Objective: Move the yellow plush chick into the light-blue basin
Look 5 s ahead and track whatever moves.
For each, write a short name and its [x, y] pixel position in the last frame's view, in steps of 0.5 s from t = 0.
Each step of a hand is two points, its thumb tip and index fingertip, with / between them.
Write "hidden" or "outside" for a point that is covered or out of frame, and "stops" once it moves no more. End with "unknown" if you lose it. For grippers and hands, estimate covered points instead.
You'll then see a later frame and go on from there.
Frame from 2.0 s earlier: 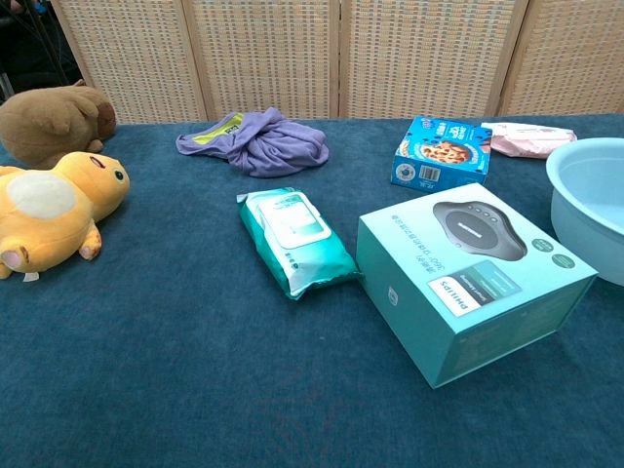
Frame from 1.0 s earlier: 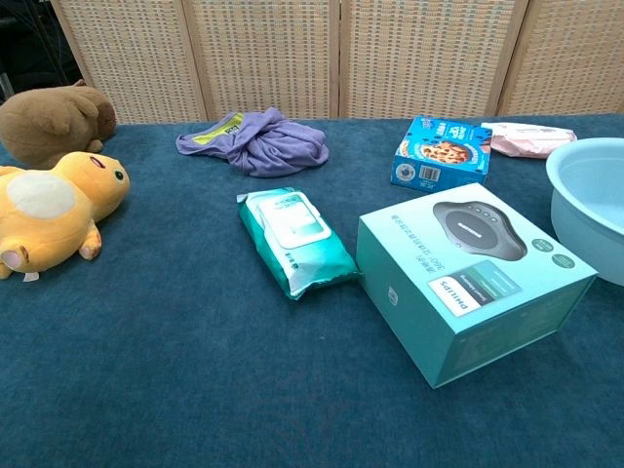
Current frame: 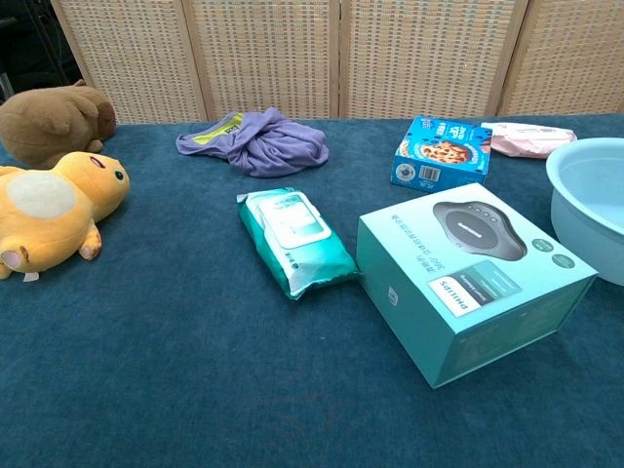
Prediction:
yellow plush chick: [51, 210] [51, 210] [51, 210] [47, 211] [42, 214] [31, 186] [78, 140] [160, 120] [242, 144] [285, 161] [295, 171]
left robot hand: outside [32, 190]/[30, 132] [46, 199]/[41, 146] [58, 225]/[43, 170] [57, 237]/[31, 188] [41, 201]/[12, 151] [91, 159]/[61, 103] [175, 142]/[150, 80] [253, 167]/[238, 101] [293, 184]/[287, 115] [302, 183]/[302, 116]

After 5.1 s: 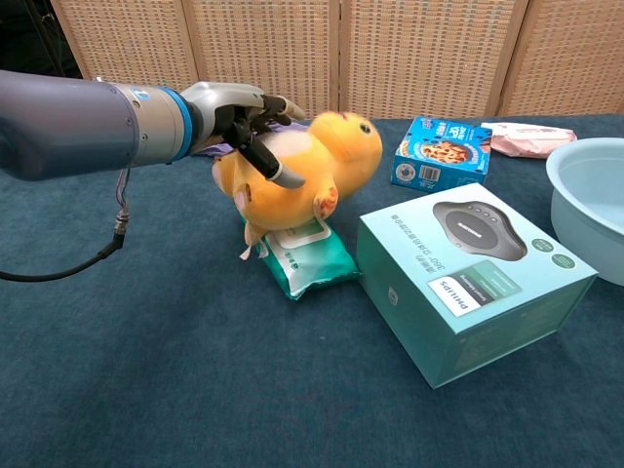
yellow plush chick: [296, 173] [325, 177] [341, 184] [341, 184] [341, 184] [341, 184] [341, 184] [341, 184] [341, 185] [334, 186] [328, 187]
left robot hand: [302, 182]/[303, 116] [265, 168]/[276, 96] [204, 115]/[222, 37] [90, 126]/[121, 28] outside outside outside outside outside outside outside
right robot hand: outside outside outside outside outside outside [465, 129]/[459, 68] [359, 138]/[368, 92] [361, 182]/[349, 123] [354, 215]/[325, 140] [324, 214]/[300, 152]

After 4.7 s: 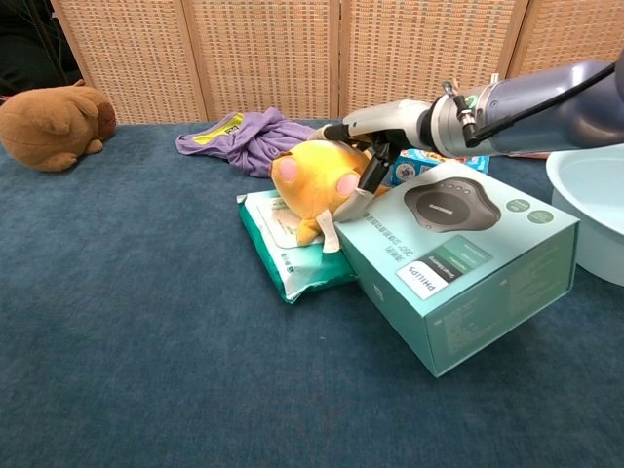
yellow plush chick: [324, 184] [331, 189] [332, 185] [345, 106] [388, 37] [527, 19] hidden hidden hidden [619, 198] [619, 198]
teal Philips box: [457, 259] [474, 285] stops
right robot hand: [335, 217]/[308, 141] [316, 212]/[295, 159] [305, 188]/[301, 141] [318, 106]/[315, 63] [359, 35]/[358, 0] [493, 13]/[492, 0] outside outside outside outside outside

